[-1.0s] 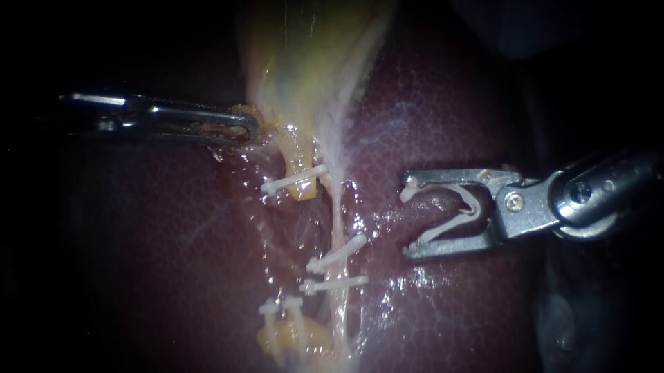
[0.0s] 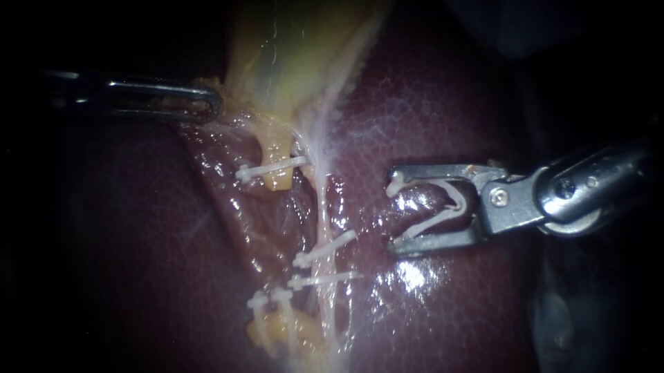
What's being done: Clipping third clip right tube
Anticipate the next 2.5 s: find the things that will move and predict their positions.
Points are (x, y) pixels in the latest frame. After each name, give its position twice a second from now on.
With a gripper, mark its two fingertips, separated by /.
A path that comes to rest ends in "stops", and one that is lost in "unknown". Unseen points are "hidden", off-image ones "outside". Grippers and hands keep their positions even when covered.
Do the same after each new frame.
white surgical clip: (428, 206) (391, 209) (357, 216) (345, 202) (332, 189) (323, 178)
right gripper: (389, 173)/(390, 248) (357, 181)/(355, 247) (330, 190)/(321, 249) (315, 185)/(306, 228) (300, 180)/(292, 207) (287, 176)/(280, 191)

